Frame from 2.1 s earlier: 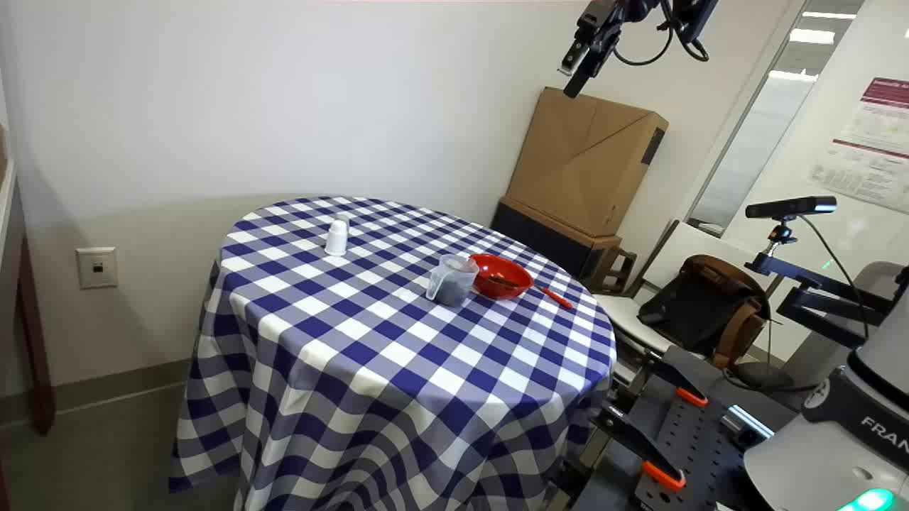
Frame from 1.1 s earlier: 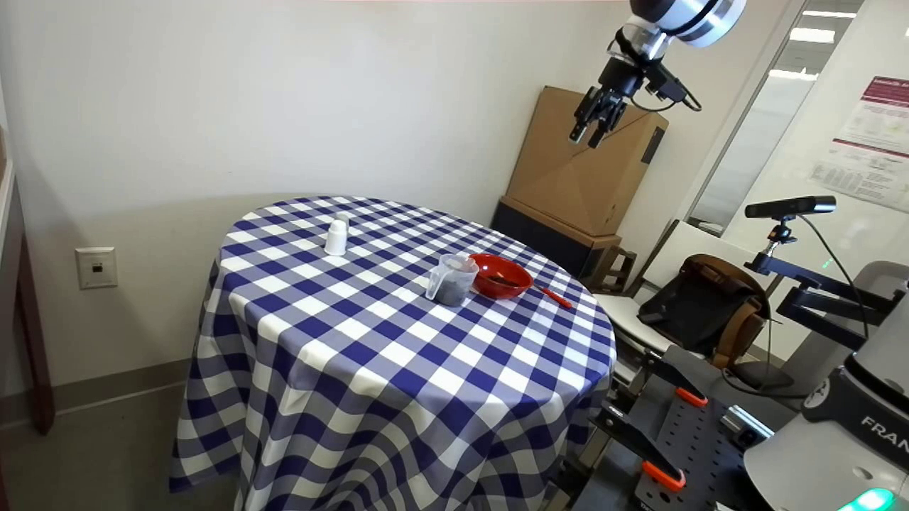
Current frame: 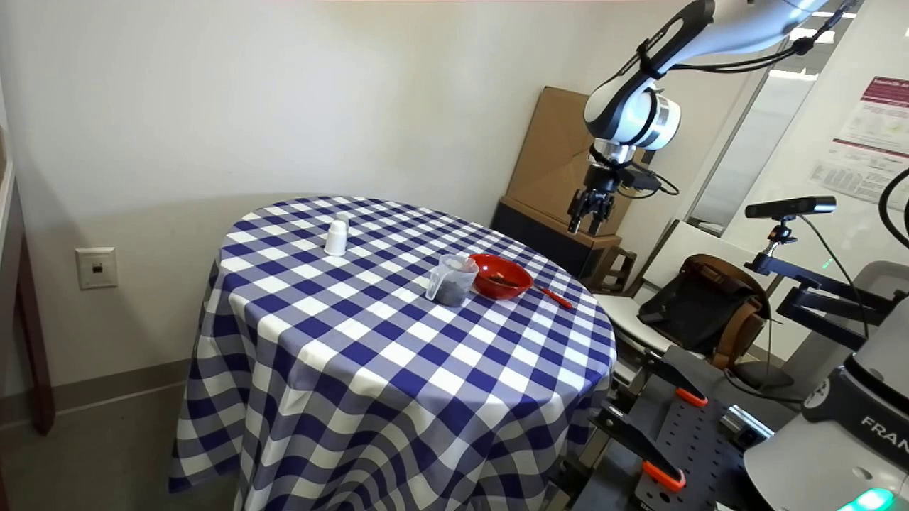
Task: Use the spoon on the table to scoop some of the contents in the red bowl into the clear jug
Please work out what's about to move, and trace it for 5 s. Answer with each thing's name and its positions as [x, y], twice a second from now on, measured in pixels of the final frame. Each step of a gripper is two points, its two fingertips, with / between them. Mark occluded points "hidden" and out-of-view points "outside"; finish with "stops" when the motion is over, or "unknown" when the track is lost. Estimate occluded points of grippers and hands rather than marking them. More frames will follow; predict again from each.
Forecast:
red-handled spoon: [543, 290] [543, 290] [543, 290] [543, 290] [541, 287] [528, 269] [515, 248] [501, 210] [506, 209] [516, 219] [517, 230]
gripper: [592, 233]/[573, 234] [586, 263]/[569, 264] [574, 282]/[559, 287] [574, 297]/[559, 303] [570, 304]/[564, 306] [567, 304]/[563, 305] [538, 265]/[534, 265] [530, 226]/[528, 226] [546, 221]/[546, 221] [557, 219]/[559, 221] [550, 217]/[554, 221]

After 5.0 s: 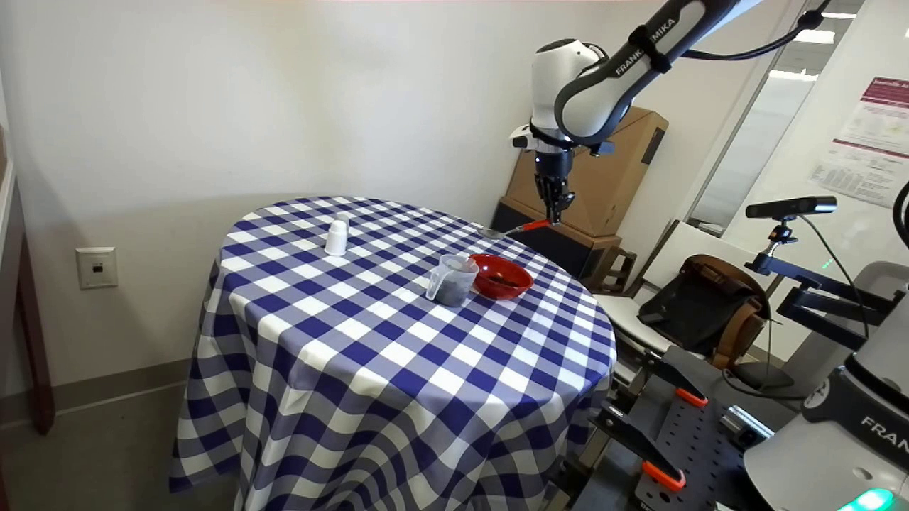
red-handled spoon: [517, 230] [524, 227] [526, 230] [517, 245] [515, 246] [513, 248] [514, 245] [496, 235] [493, 234] [499, 240] [525, 260]
gripper: [550, 217]/[554, 221] [549, 204]/[554, 209] [551, 205]/[557, 209] [537, 221]/[543, 226] [527, 224]/[533, 228] [528, 220]/[534, 225] [536, 221]/[541, 226] [515, 210]/[520, 216] [512, 208]/[517, 213] [519, 207]/[525, 212] [547, 227]/[553, 232]

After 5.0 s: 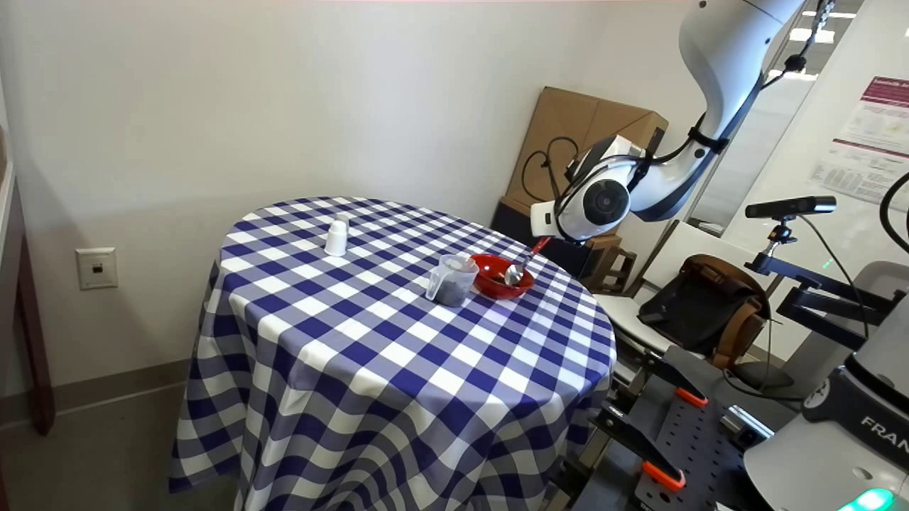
red-handled spoon: [525, 260] [529, 267] [536, 273] [545, 279] [554, 284] [555, 286] [551, 291] [544, 294] [538, 296] [532, 298] [525, 295]
red bowl: [501, 277] [504, 278] [508, 279] [516, 280] [523, 281] [525, 281] [526, 285] [524, 287] [522, 289] stops
gripper: [547, 227]/[553, 232] [550, 239]/[556, 244] [556, 248]/[562, 254] [574, 257]/[579, 263] [585, 266]/[589, 272] [586, 271]/[588, 277] [583, 279]/[585, 285] [580, 287]/[580, 292] [576, 294]/[573, 298] [571, 300]/[567, 302] [564, 298]/[559, 299]

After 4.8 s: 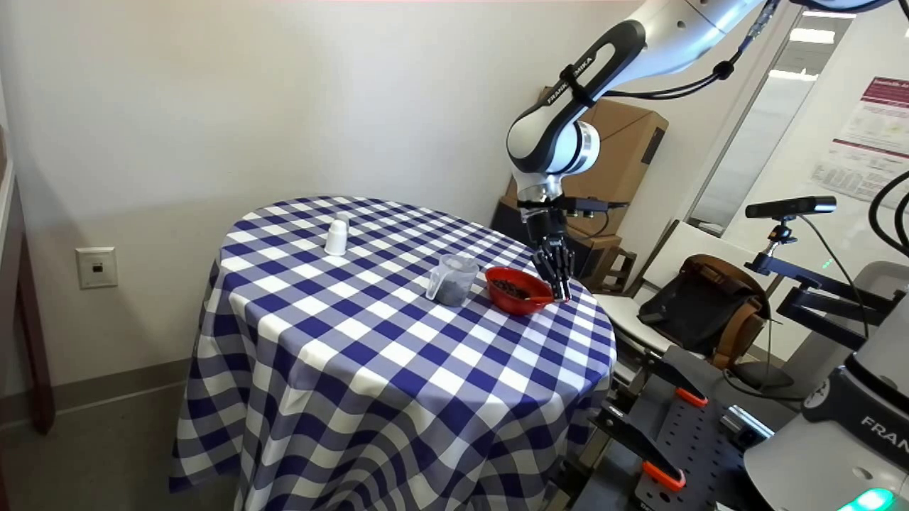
red-handled spoon: [528, 297] [521, 292] [517, 287] [521, 283] [524, 277] [521, 259] [511, 254] [494, 255] [481, 258] stops
gripper: [567, 300]/[562, 301] [558, 294]/[553, 295] [552, 288]/[547, 289] [556, 288]/[551, 288] [562, 281]/[558, 281] [561, 265]/[557, 264] [552, 259]/[548, 258] [538, 260]/[534, 260] [526, 262]/[522, 262] [527, 262]/[524, 262] [535, 260]/[532, 261]

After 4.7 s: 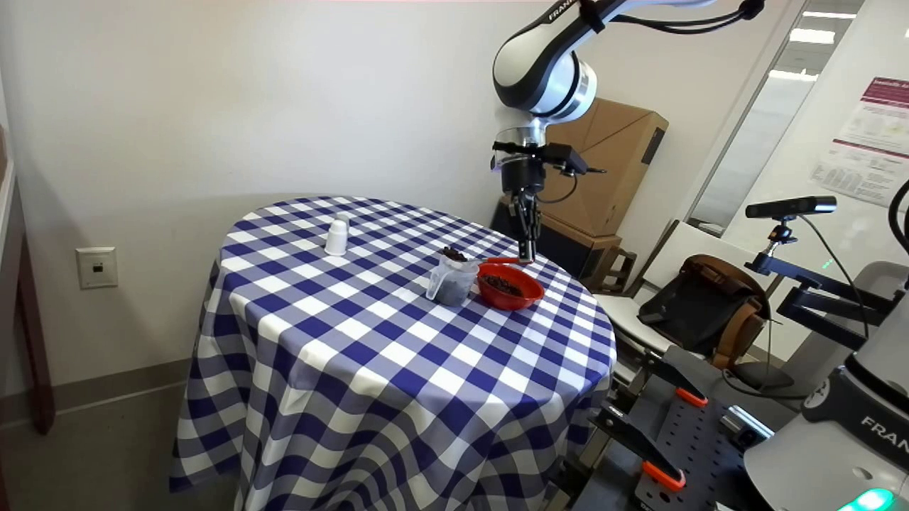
red-handled spoon: [484, 258] [486, 258] [488, 257] [490, 257] [489, 256] [488, 256] [488, 255] [490, 252] [492, 250] [493, 247] [495, 242]
gripper: [530, 262]/[526, 262] [535, 260]/[533, 261] [535, 258]/[533, 260] [537, 257]/[535, 259] [534, 259]/[533, 263] [530, 254]/[530, 258] [533, 250]/[534, 255] [534, 248]/[535, 253] [538, 246]/[539, 252] [536, 240]/[538, 246] [537, 236]/[538, 242]

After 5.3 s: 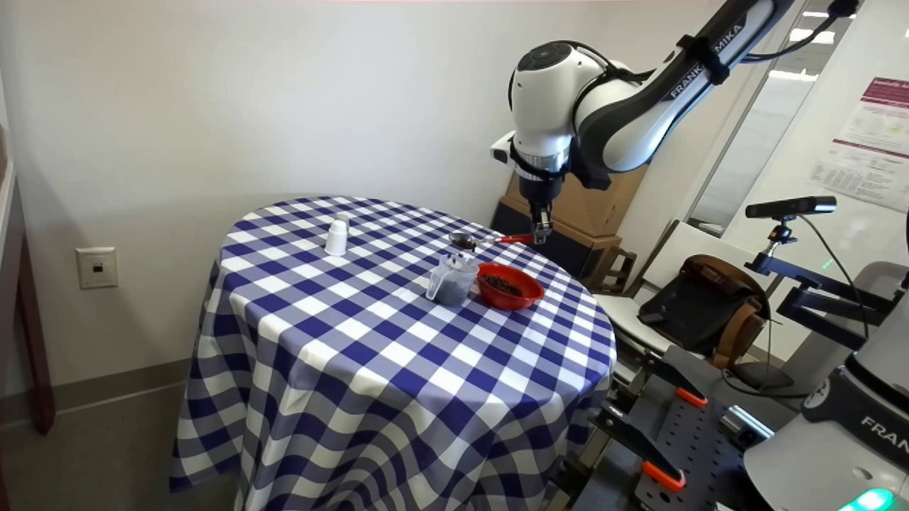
red-handled spoon: [496, 240] [494, 235] [492, 229] [489, 225] [487, 220] [490, 221] [517, 240] [521, 245] [524, 249] [528, 260] [533, 273]
gripper: [535, 233]/[537, 239] [533, 230]/[535, 236] [531, 223]/[532, 230] [526, 216]/[528, 224] [524, 211]/[526, 218] [527, 213]/[528, 221] [558, 237]/[558, 244] [567, 235]/[564, 239] [565, 239]/[561, 241] [560, 270]/[556, 272] [567, 281]/[564, 282]

